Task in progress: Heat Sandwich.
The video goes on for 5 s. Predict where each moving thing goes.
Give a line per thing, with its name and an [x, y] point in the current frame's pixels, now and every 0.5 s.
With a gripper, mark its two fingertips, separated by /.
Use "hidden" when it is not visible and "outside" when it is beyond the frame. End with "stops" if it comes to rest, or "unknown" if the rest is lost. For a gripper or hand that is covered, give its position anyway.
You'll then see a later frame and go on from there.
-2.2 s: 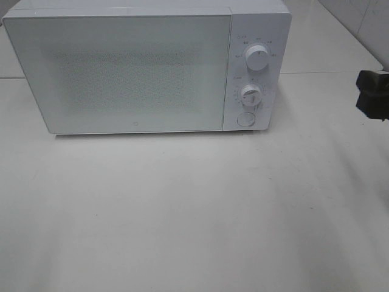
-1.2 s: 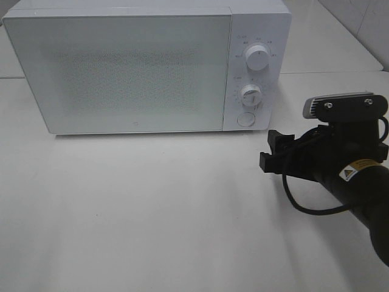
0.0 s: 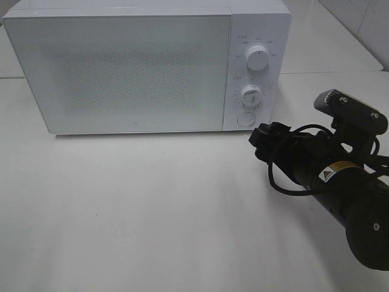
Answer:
white microwave door: [126, 74] [126, 74] [126, 74] [126, 74] [126, 74] [126, 74] [126, 74] [126, 74] [126, 74] [111, 105] [70, 131]
black robot gripper: [263, 127]/[252, 139] [271, 135]/[268, 145] [276, 140]/[278, 150] [271, 140]/[274, 149] [257, 134]/[259, 142] [248, 124]/[249, 131] [246, 117]/[247, 124] [245, 116]/[246, 122] [242, 115]/[243, 121] stops

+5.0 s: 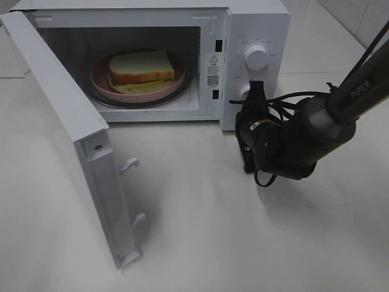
white microwave door: [70, 131] [67, 134] [64, 136] [61, 139] stops
black robot gripper: [240, 116]/[241, 122] [244, 119]/[245, 126] [249, 123]/[250, 130] [253, 127]/[255, 134] [255, 145]/[258, 152] [229, 128]/[241, 151] [233, 109]/[242, 140] [263, 107]/[264, 133] [282, 105]/[281, 126] [288, 104]/[287, 129] [287, 97]/[287, 140]

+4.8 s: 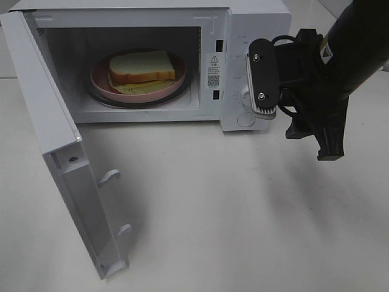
black robot gripper: [288, 100]/[288, 135] [286, 91]/[284, 148] [282, 92]/[280, 150] [249, 101]/[247, 163] [224, 89]/[224, 148] [202, 81]/[203, 138] [184, 77]/[186, 131] [167, 73]/[169, 123] [154, 70]/[156, 116] [148, 70]/[150, 112] [147, 70]/[149, 110]

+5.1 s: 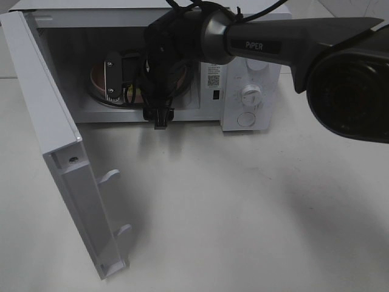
pink plate: [138, 77] [138, 76] [143, 77] [148, 78] [146, 81] [146, 80] [142, 78] [141, 83] [144, 89] [151, 99] [171, 116]
sandwich: [142, 72] [142, 71] [146, 72] [151, 73] [150, 76] [150, 75] [147, 73] [147, 78] [150, 85] [157, 95] [177, 110]
black robot gripper: [147, 71]/[149, 109] [145, 87]/[146, 103] [148, 91]/[149, 102] [151, 95]/[152, 101] [153, 98]/[154, 104] [158, 97]/[159, 104] [162, 97]/[164, 104] [169, 102]/[171, 109] [177, 110]/[180, 117] [189, 119]/[193, 127] [215, 135]/[219, 143]

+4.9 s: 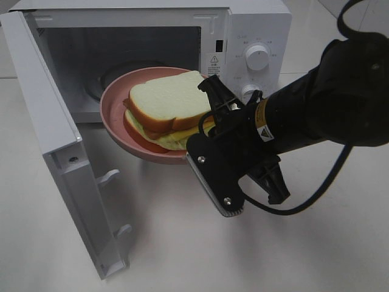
pink plate: [167, 116] [190, 113] [223, 114] [261, 120] [308, 127] [357, 116] [380, 122] hidden hidden hidden hidden
sandwich: [174, 109] [198, 108] [230, 108] [267, 114] [314, 121] [357, 108] hidden hidden hidden hidden hidden
black robot gripper: [210, 135]/[214, 143] [238, 133]/[241, 141] [273, 134]/[277, 142] [314, 140]/[318, 149] [355, 145]/[358, 154] [388, 134]/[388, 142] outside outside outside outside [387, 173]/[381, 180]

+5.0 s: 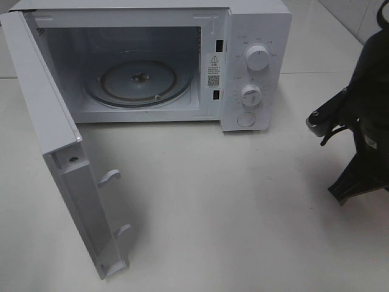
black robot gripper: [387, 173]/[381, 180] [376, 192]/[370, 199] [367, 208]/[361, 215] [366, 211]/[360, 219] [375, 195]/[348, 214] [379, 172]/[342, 193] [384, 168]/[350, 186] [388, 178]/[368, 188] [388, 177]/[378, 182] outside outside

